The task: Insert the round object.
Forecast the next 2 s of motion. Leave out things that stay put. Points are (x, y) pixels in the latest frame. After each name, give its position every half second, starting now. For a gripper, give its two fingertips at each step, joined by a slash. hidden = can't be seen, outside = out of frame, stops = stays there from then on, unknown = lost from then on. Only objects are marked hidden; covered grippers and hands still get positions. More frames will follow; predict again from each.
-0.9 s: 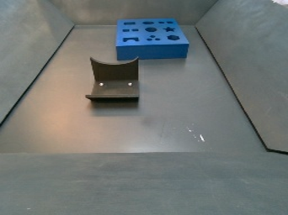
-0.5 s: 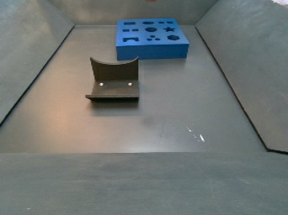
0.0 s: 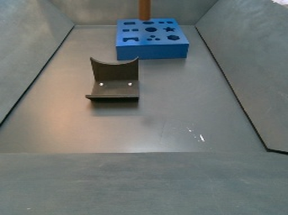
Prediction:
brown cylindrical peg: (144, 4) (146, 15) (152, 14) (151, 18) (150, 27)
robot gripper: outside (139, 8)/(154, 8) (145, 7)/(160, 7) (144, 13)/(158, 12) (144, 23)/(158, 23)

